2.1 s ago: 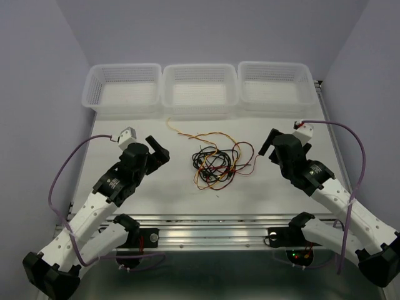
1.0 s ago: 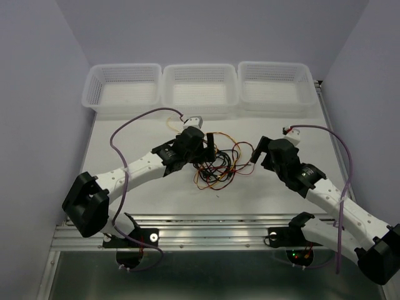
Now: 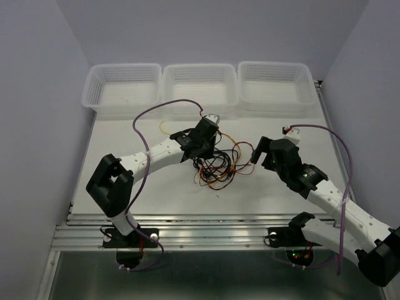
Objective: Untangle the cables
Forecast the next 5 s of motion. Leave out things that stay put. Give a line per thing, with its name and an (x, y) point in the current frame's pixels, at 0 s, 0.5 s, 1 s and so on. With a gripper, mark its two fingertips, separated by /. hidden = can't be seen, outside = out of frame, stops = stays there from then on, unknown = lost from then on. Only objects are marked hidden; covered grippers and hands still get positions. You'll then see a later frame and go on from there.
yellow wire: (208, 152) (216, 143) (221, 147) (222, 146) (220, 145) (220, 150) (221, 150) (219, 149) (217, 148) (217, 146) (214, 148)
red wire: (216, 156) (218, 146) (223, 149) (224, 147) (223, 146) (223, 150) (224, 149) (222, 148) (220, 147) (220, 146) (217, 148)
robot's left gripper: (212, 154)/(212, 154) (224, 127)/(224, 127) (234, 138)/(234, 138) (233, 137)/(233, 137) (204, 122)/(206, 123) (198, 127)/(216, 129) (198, 149)/(216, 154) (211, 161)/(229, 168) (225, 171)/(242, 180) (235, 172)/(235, 172) (225, 171)/(225, 171)
robot's right gripper: (253, 153)/(274, 158) (236, 151)/(254, 149) (221, 147)/(236, 140) (233, 132)/(233, 132) (236, 144)/(236, 144) (244, 145)/(244, 145) (245, 140)/(245, 140) (244, 140)/(244, 140) (241, 140)/(241, 140) (243, 139)/(243, 139) (240, 144)/(240, 144)

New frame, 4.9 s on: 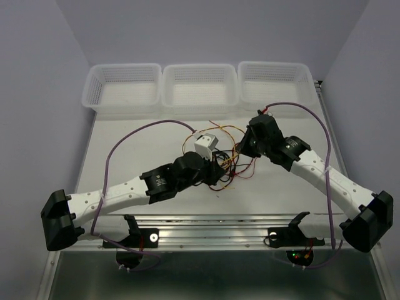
yellow wire: (214, 149) (214, 148) (215, 159) (214, 158) (211, 155) (211, 155) (211, 148) (210, 103) (192, 109) (179, 120) (184, 128)
red wire: (217, 148) (217, 147) (217, 159) (216, 158) (214, 156) (214, 156) (216, 150) (239, 103) (245, 93) (257, 96) (261, 100)
robot's left gripper: (224, 170)/(224, 170) (229, 167)/(229, 167) (222, 157)/(222, 157) (223, 153)/(223, 153) (225, 149)/(225, 149) (226, 150)/(226, 150) (212, 137)/(212, 137) (149, 88)/(149, 88) (110, 126)/(110, 126) (85, 141)/(85, 141) (86, 148)/(86, 148)
robot's right gripper: (239, 146)/(239, 146) (243, 141)/(243, 141) (235, 142)/(255, 142) (234, 160)/(251, 159) (223, 163)/(236, 159) (215, 159)/(225, 157) (233, 137)/(233, 137) (300, 60)/(300, 60) (335, 51)/(335, 51) outside (389, 49)/(389, 49)

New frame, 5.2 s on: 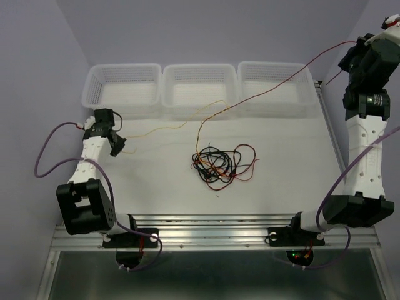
yellow wire: (190, 130) (203, 152) (203, 152) (203, 153) (203, 155) (203, 156) (200, 153) (196, 148) (195, 149) stops
red wire: (260, 100) (249, 114) (242, 120) (236, 127) (232, 132) (230, 135) (229, 136) (226, 139) (221, 142) (216, 146) (214, 147)
robot's left gripper: (119, 151)/(119, 151) (121, 182)/(135, 167) (155, 139)/(173, 129) (211, 109)/(229, 108) (226, 120)/(242, 124) (225, 129)/(241, 134) (228, 130)/(228, 130) (200, 106)/(200, 106) (192, 106)/(192, 106) (197, 111)/(197, 111) (200, 113)/(200, 113)
robot's right gripper: (350, 48)/(350, 48) (295, 59)/(295, 59) (275, 78)/(275, 78) (258, 102)/(258, 102) (254, 106)/(254, 106) (251, 109)/(251, 109) (252, 107)/(252, 107) (275, 127)/(275, 127) (268, 132)/(285, 140) (235, 131)/(245, 122) (196, 136)/(205, 127)

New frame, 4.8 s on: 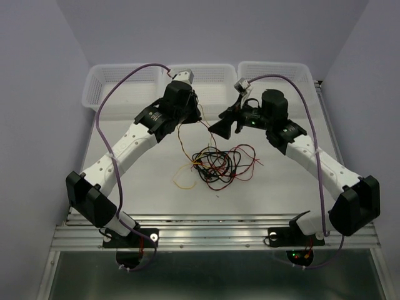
yellow wire: (193, 150) (193, 151) (187, 136) (170, 124) (153, 124) (132, 141) (138, 142) (147, 141) (148, 142) stops
red wire: (212, 148) (215, 146) (229, 117) (257, 108) (275, 106) (306, 119) (300, 114) (285, 75) (280, 77) (274, 80) (270, 83)
robot's left gripper: (200, 113)/(200, 113) (196, 112)/(196, 112) (158, 106)/(158, 106) (115, 96)/(115, 96) (96, 118)/(96, 118) (82, 125)/(82, 125) (118, 121)/(118, 121) (135, 124)/(135, 124) (138, 125)/(138, 125) (140, 127)/(140, 127) (140, 129)/(140, 129)
robot's right gripper: (208, 129)/(217, 117) (201, 133)/(201, 133) (250, 92)/(250, 92) (291, 72)/(291, 72) (308, 88)/(308, 88) (326, 90)/(326, 90) (302, 86)/(302, 86) (301, 25)/(301, 25) outside (289, 39)/(289, 39) (288, 63)/(288, 63)

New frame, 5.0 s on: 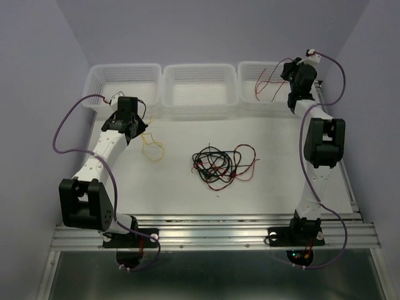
yellow wire: (151, 142) (151, 142) (150, 136) (191, 82) (197, 34) (201, 55) (206, 77) (209, 92) (203, 93) stops
red wire: (270, 82) (267, 87) (269, 91) stops
robot's left gripper: (140, 129)/(140, 129) (143, 129)/(143, 129) (148, 112)/(148, 112) (171, 32)/(171, 32) outside (186, 36)/(186, 36) (207, 59)/(207, 59) (188, 73)/(205, 66) (169, 72)/(189, 62) (156, 152)/(174, 143) (155, 157)/(172, 147)
robot's right gripper: (287, 63)/(287, 63) (281, 58)/(298, 64) (278, 46)/(299, 48) (276, 74)/(297, 76) (272, 87)/(291, 90) (269, 91)/(287, 94) (268, 98)/(286, 102) (267, 104)/(285, 108) (265, 113)/(283, 119) (255, 157)/(275, 163) (252, 161)/(268, 166)

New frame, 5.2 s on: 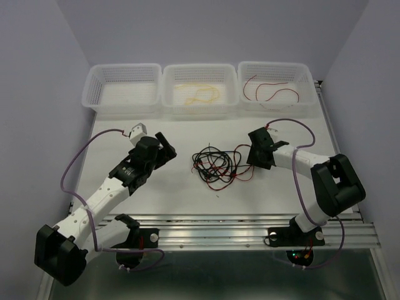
black cable: (214, 164) (214, 164) (216, 162) (218, 160) (219, 158) stops
red and black twisted wire: (231, 169) (233, 168) (229, 157) (223, 145) (220, 137) (220, 137) (219, 138) (217, 141) (219, 148) stops
robot's left gripper: (155, 159)/(173, 149) (157, 158)/(174, 148) (171, 150)/(187, 145) (184, 142)/(199, 141) (196, 149)/(211, 151) (210, 166)/(223, 173) (218, 176)/(218, 176) (217, 169)/(217, 169) (217, 163)/(217, 163) stops
robot's right gripper: (252, 162)/(262, 165) (257, 158)/(257, 158) (250, 109)/(250, 109) (243, 71)/(243, 71) (230, 107)/(230, 107) (232, 105)/(232, 105) (232, 105)/(232, 105) (224, 126)/(241, 127) (227, 159)/(238, 153) (221, 179)/(224, 165) (212, 176)/(213, 174)

